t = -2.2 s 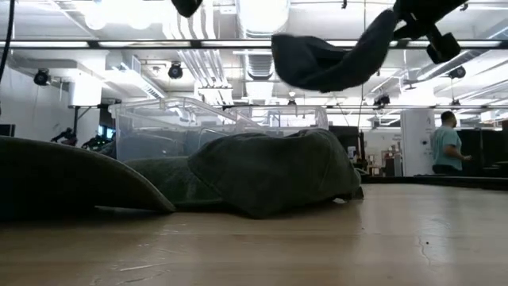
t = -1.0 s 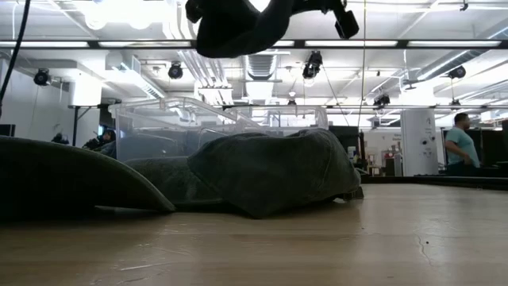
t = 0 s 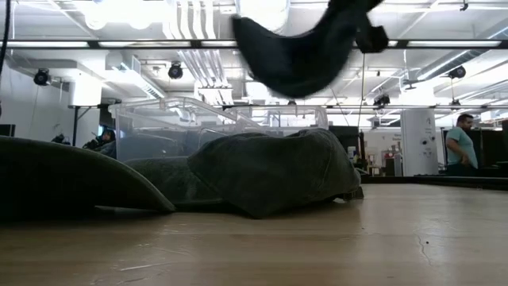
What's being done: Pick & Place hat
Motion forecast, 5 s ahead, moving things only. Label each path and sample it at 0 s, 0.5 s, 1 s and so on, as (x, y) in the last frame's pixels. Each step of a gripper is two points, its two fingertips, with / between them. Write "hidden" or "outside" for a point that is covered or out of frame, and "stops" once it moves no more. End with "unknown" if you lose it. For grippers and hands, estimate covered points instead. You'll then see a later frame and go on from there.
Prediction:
dark navy baseball cap: (296, 52) (429, 20) (431, 30) (434, 40) (435, 49) (441, 38) (409, 64) (382, 53) (354, 43) (327, 33) (320, 50)
robot's left gripper: outside outside outside outside (302, 21)/outside outside (290, 30)/(290, 29) (276, 16)/(276, 15) (262, 27)/(262, 26) (263, 17)/(263, 17) (260, 35)/(260, 35)
robot's right gripper: (316, 31)/(316, 32) (356, 6)/(356, 7) (351, 0)/(350, 1) (352, 12)/(352, 12) (356, 6)/(356, 7) (351, 5)/(351, 5) outside/(357, 8) (451, 13)/(450, 25) (384, 39)/(388, 42) (339, 73)/(340, 74) (293, 50)/(294, 51)

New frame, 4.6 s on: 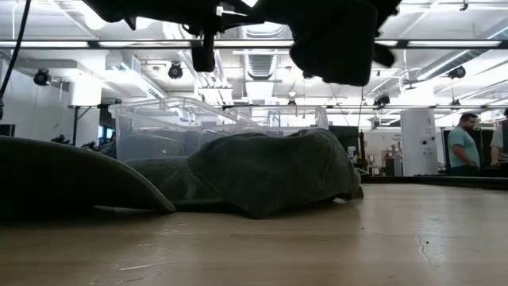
dark navy baseball cap: (321, 37) (319, 53) (310, 67) (308, 69) (307, 71) (300, 71) (292, 47) (288, 48) (289, 42) (289, 55) (289, 81)
robot's left gripper: (263, 18)/(263, 17) (259, 37)/(260, 36) (255, 42)/(255, 42) (259, 23)/(259, 22) (258, 26)/(258, 25) (248, 51)/(248, 50) (247, 37)/(247, 37) (244, 40)/(245, 39) (258, 42)/(258, 41) (252, 78)/(257, 66) (221, 56)/(225, 44)
robot's right gripper: (323, 74)/(323, 74) (290, 51)/(290, 51) (318, 38)/(319, 38) (319, 75)/(319, 75) (284, 43)/(284, 43) (313, 14)/(314, 14) (278, 25)/(281, 30) (270, 17)/(281, 34) (269, 41)/(274, 49) (289, 52)/(289, 53) (294, 75)/(295, 75)

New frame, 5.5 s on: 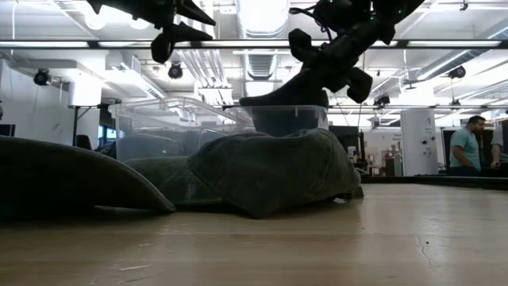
dark navy baseball cap: (288, 107) (280, 107) (272, 106) (265, 102) (269, 108) (268, 108) (268, 108) (268, 108) (268, 108) (268, 107) (273, 109)
clear plastic bin: (184, 145) (180, 145) (176, 145) (172, 145) stops
clear plastic bin: (277, 146) (273, 146) (270, 146) stops
robot's left gripper: (212, 37)/(215, 25) (214, 42)/(218, 31) (214, 44)/(218, 33) (213, 46)/(217, 34) (212, 51)/(216, 40) (212, 52)/(216, 41) (212, 52)/(217, 41) (212, 53)/(216, 42) (211, 54)/(216, 43) stops
robot's right gripper: (292, 92)/(294, 93) (290, 75)/(297, 82) (280, 94)/(282, 96) (272, 91)/(272, 92) (276, 91)/(279, 94) (289, 76)/(301, 88) (298, 10)/(299, 26) (307, 50)/(306, 51) (294, 67)/(286, 65) (283, 81)/(277, 77) (269, 76)/(269, 76)

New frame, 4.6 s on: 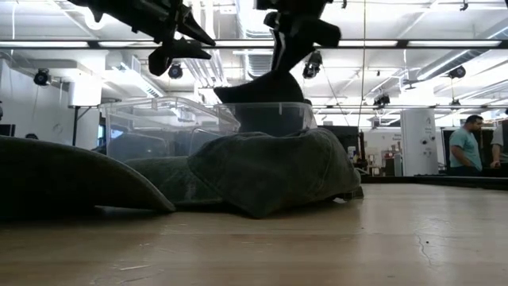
dark navy baseball cap: (268, 107) (274, 110) (281, 120) (299, 130) (319, 134) (320, 130) (321, 133) (331, 134) (348, 135) stops
clear plastic bin: (169, 145) (169, 145) (169, 145) (169, 145) (169, 145) (169, 145) (173, 145) (204, 145) (251, 145) (260, 145) (260, 145)
clear plastic bin: (267, 145) (267, 145) (276, 146) (297, 146) (317, 147) (320, 148) (320, 148) (331, 147) (350, 146) stops
robot's left gripper: (210, 56)/(215, 46) (210, 57)/(215, 46) (209, 59)/(213, 49) (209, 60)/(213, 49) (208, 60)/(213, 49) (204, 68)/(209, 57) (192, 120)/(198, 115) (250, 120)/(256, 116) (284, 113)/(290, 109) (193, 86)/(196, 85) (170, 123)/(176, 124)
robot's right gripper: (277, 78)/(274, 76) (272, 82)/(272, 82) (280, 102)/(280, 102) (298, 114)/(297, 113) (335, 106)/(333, 106) (356, 109)/(348, 109) (345, 60)/(336, 62) (347, 44)/(341, 48) (350, 38)/(344, 43) (349, 41)/(343, 46) (351, 48)/(345, 52)

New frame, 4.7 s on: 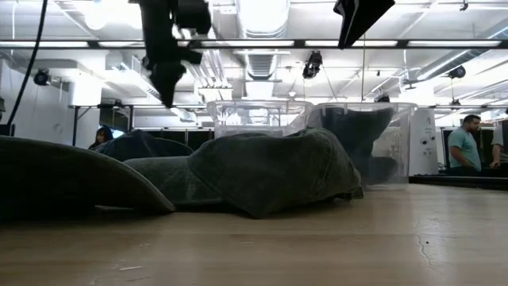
dark blue baseball cap: (141, 153) (142, 152) (142, 152) (143, 152) (163, 90) (183, 28) (197, 38) (217, 31) (225, 28) (229, 30) (229, 40)
robot's left gripper: (166, 107)/(168, 109) (172, 130)/(177, 131) (172, 144)/(176, 147) (170, 145)/(170, 146) (189, 18)/(189, 18) outside outside outside outside outside (200, 0)/(198, 2)
robot's right gripper: (348, 45)/(341, 49) (353, 48)/(347, 53) (356, 50)/(351, 54) (356, 50)/(351, 55) (335, 28)/(336, 33) (309, 19)/(313, 27) (315, 32)/(319, 39) (300, 64)/(301, 69) (260, 55)/(260, 58) (242, 48)/(241, 52) (260, 11)/(256, 17)

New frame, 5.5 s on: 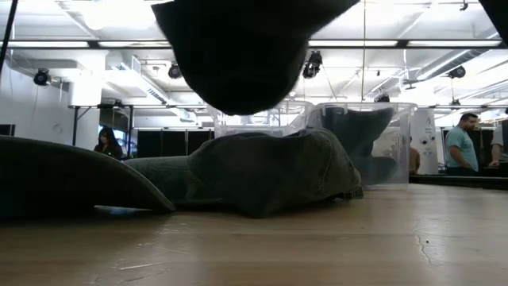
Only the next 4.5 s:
dark blue baseball cap: (245, 41) (252, 43) (245, 36) (250, 35) (259, 38) (268, 42) (282, 46) (282, 40) (317, 60) (335, 92)
robot's left gripper: outside outside outside outside (231, 6)/(230, 7) (258, 13)/(257, 14) (276, 25)/(275, 26) (297, 14)/(297, 14) (274, 22)/(283, 26) (248, 49)/(261, 49)
robot's right gripper: (275, 55)/(271, 61) (262, 22)/(259, 27) (236, 60)/(234, 65) (239, 10)/(236, 15) outside outside/(353, 18) outside/(353, 24) (346, 23)/(347, 24) (359, 37)/(359, 38) (372, 72)/(372, 72)

